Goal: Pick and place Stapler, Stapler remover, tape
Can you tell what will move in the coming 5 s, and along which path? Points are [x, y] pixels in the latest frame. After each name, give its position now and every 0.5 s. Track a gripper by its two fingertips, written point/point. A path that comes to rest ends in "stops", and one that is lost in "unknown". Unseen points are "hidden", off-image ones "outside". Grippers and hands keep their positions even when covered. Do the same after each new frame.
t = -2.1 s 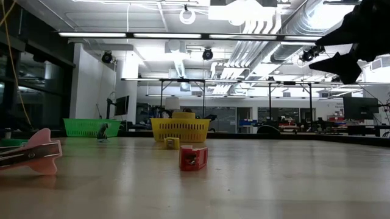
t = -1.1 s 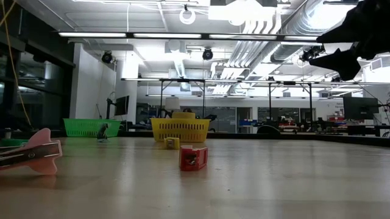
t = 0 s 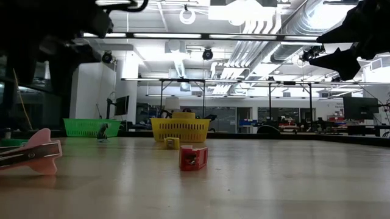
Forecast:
small green stationery item: [13, 144] [13, 144] [13, 144] hidden hidden hidden [93, 97] [97, 102] [99, 112] hidden hidden
robot's left gripper: [58, 92]/[28, 82] [41, 128]/outside [43, 137]/outside [35, 154]/outside [24, 153]/[13, 153] [67, 118]/[64, 118] [95, 98]/[96, 98] [102, 97]/[105, 97] [100, 114]/[103, 114] [98, 119]/[106, 119] [108, 118]/[118, 116]

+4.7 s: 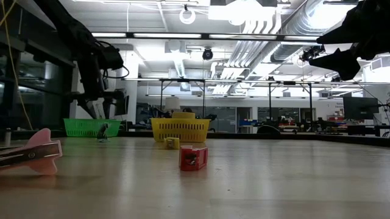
pale teal staple remover: [102, 133] [102, 133] [102, 133] [102, 133] [102, 133] [104, 133] [107, 133] [110, 133] [113, 133] [110, 131] [99, 129]
robot's left gripper: [97, 120]/[107, 119] [119, 116]/[126, 111] [112, 122]/[110, 118] [108, 127]/[100, 127] [107, 132]/[99, 132] [104, 133]/[103, 131] [116, 124]/[116, 121] [114, 120]/[108, 117] [113, 131]/[106, 129] [117, 138]/[110, 137] [96, 135]/[94, 134]

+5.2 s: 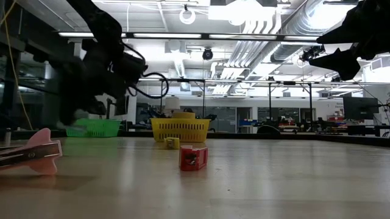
pale teal staple remover: [74, 122] [76, 75] [17, 54] hidden hidden hidden hidden hidden hidden hidden hidden
robot's left gripper: [68, 125]/[66, 123] [68, 74]/[68, 70] outside outside outside outside outside outside outside [57, 101]/[8, 78] [24, 155]/outside

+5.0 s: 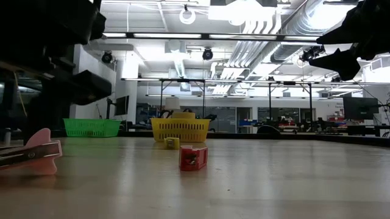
pink staple remover: [32, 154] [32, 154] [28, 155] [18, 158] [22, 145] hidden hidden hidden hidden hidden hidden
robot's left gripper: [24, 155]/outside [29, 166]/outside [50, 170]/outside [51, 177]/outside [38, 154]/[3, 159] outside outside outside outside outside outside

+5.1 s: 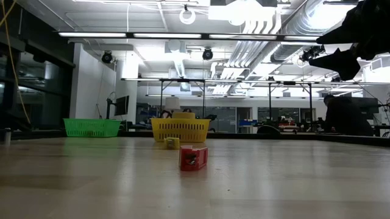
robot's left gripper: outside outside/[11, 46] [122, 89]/[134, 78] [152, 113]/[174, 103] [172, 130]/[194, 118] [197, 112]/[190, 112] [191, 125]/[172, 131] [190, 135]/[169, 142] [187, 134]/[168, 140] [181, 135]/[161, 141] [182, 121]/[174, 120]

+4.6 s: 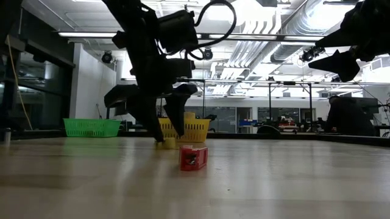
small yellow sharpener: [166, 144] [165, 144] [165, 144] [165, 144] [163, 143] [154, 142] [145, 140] [134, 118] [118, 97] [110, 94] [107, 100]
robot's left gripper: [182, 133]/[163, 139] [186, 115]/[186, 111] [175, 120]/[196, 112] [162, 141]/[184, 137] [156, 149]/[180, 147] [155, 151]/[169, 150] [155, 151]/[160, 150] [133, 121]/[138, 121] [118, 97]/[122, 98] [109, 96]/[113, 97] [107, 101]/[110, 102]

